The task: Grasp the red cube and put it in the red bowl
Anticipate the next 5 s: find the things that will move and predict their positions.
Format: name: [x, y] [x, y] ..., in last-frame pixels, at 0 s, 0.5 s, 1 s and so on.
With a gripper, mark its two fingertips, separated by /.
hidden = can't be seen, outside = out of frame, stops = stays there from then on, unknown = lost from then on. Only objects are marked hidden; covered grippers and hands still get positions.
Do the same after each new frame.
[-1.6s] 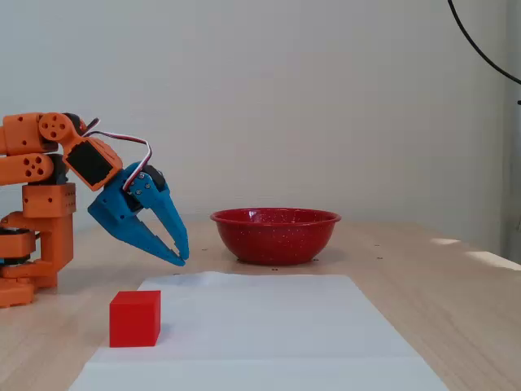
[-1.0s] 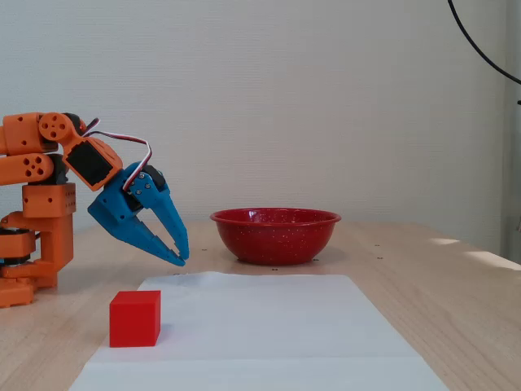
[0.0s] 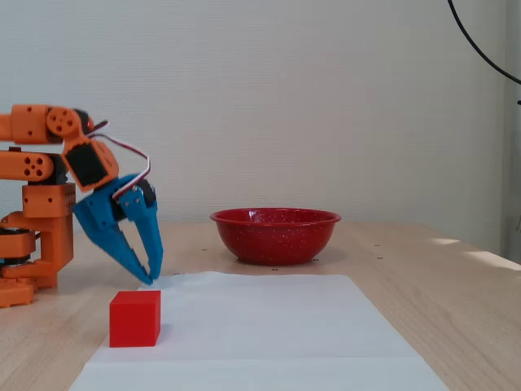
blue gripper: [151, 283]/[155, 278] [152, 252]/[158, 247] [154, 221]/[161, 217] [152, 198]/[160, 195] [134, 213]/[149, 212] [116, 231]/[166, 233] [92, 245]/[193, 243] [79, 268]/[190, 263] [81, 292]/[193, 283] [82, 316]/[195, 303] [84, 324]/[192, 313]

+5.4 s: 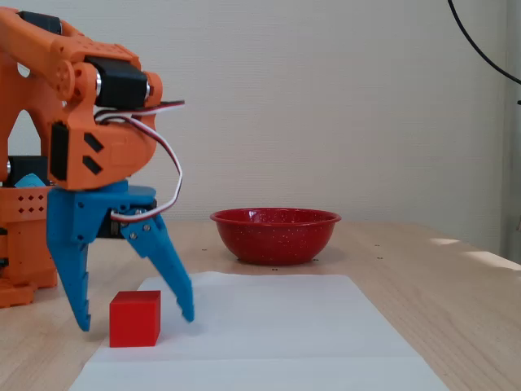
red cube: [135, 319] [120, 319] [120, 289] [177, 226] [240, 164] [257, 149] [260, 181] [265, 227] hidden hidden hidden
blue gripper: [85, 330]/[190, 321] [87, 333]/[152, 334] [92, 301]/[147, 308] [153, 239]/[202, 241] [219, 179]/[262, 175] [242, 164]/[276, 154] [242, 176]/[277, 161] [240, 188]/[271, 172] [241, 163]/[250, 158] [238, 140]/[243, 134] [226, 162]/[230, 155]

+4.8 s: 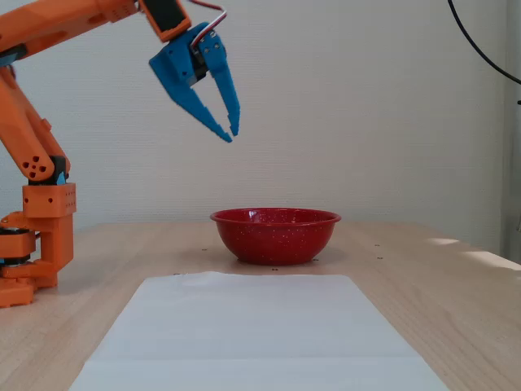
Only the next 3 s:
blue gripper: [230, 142]/[235, 135] [219, 192]/[223, 185] [223, 217]/[225, 209] [212, 241]/[214, 234] [189, 260]/[192, 253] [182, 266]/[186, 259] [182, 266]/[186, 260]

